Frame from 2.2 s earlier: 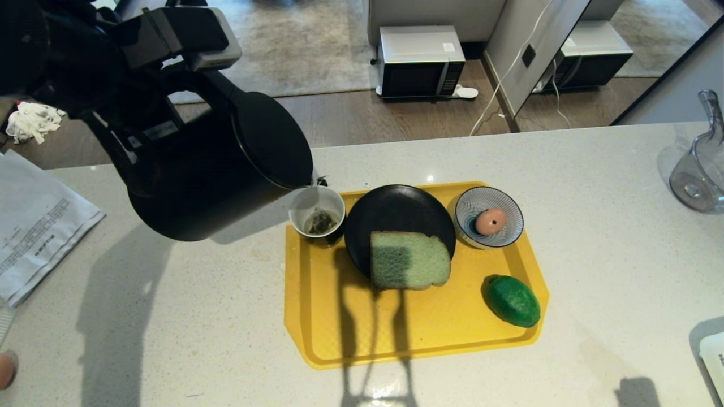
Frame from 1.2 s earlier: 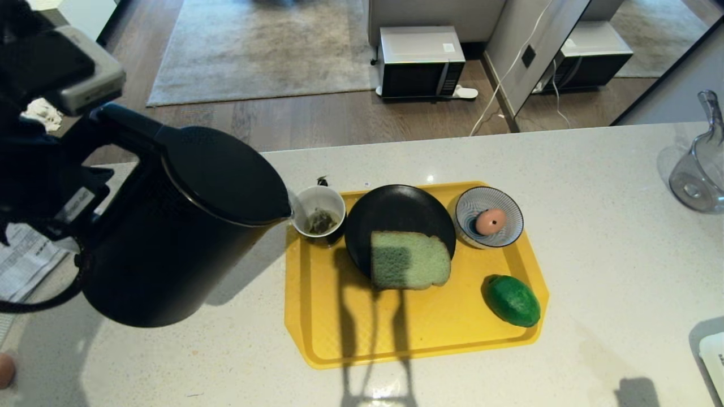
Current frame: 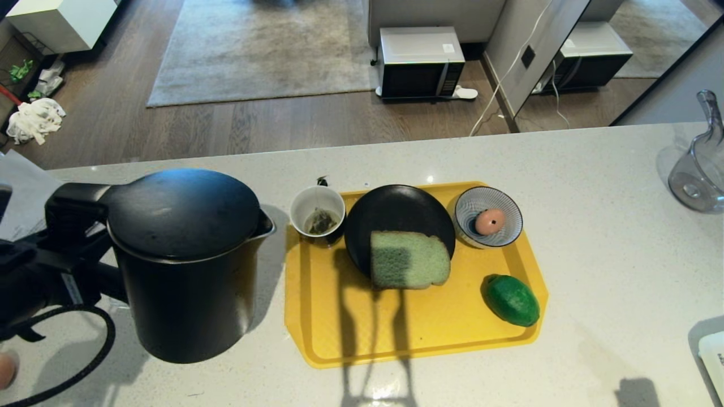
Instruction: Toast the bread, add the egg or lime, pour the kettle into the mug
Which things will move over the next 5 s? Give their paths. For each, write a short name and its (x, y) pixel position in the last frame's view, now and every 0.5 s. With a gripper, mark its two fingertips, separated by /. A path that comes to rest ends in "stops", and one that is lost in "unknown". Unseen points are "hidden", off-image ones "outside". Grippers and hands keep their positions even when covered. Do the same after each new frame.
black kettle: (176, 260) (150, 237) (164, 232) (171, 234) (166, 235) (162, 239) (163, 241) stops
robot's left gripper: (93, 219)/(115, 223) (75, 199)/(96, 204) (97, 197)/(116, 202) (112, 205)/(128, 209) (114, 216)/(128, 220) (111, 225)/(125, 228) (114, 233)/(130, 237) (97, 247)/(143, 257) (85, 265)/(145, 277) (70, 263)/(110, 270) (53, 252)/(55, 252)

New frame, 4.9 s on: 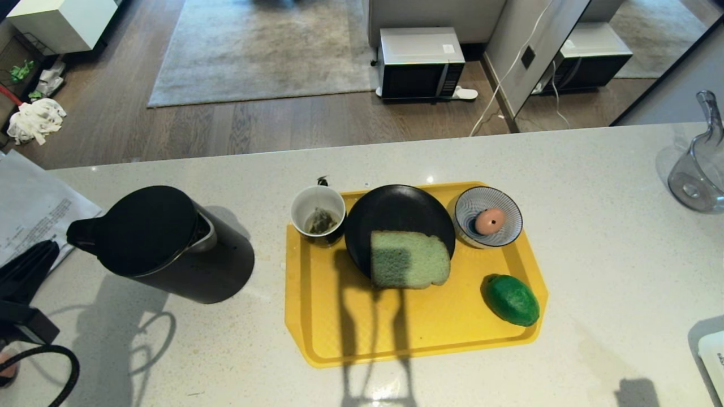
robot's left gripper: (56, 250)/(58, 250) (18, 228)/(20, 228) outside outside outside outside outside outside stops

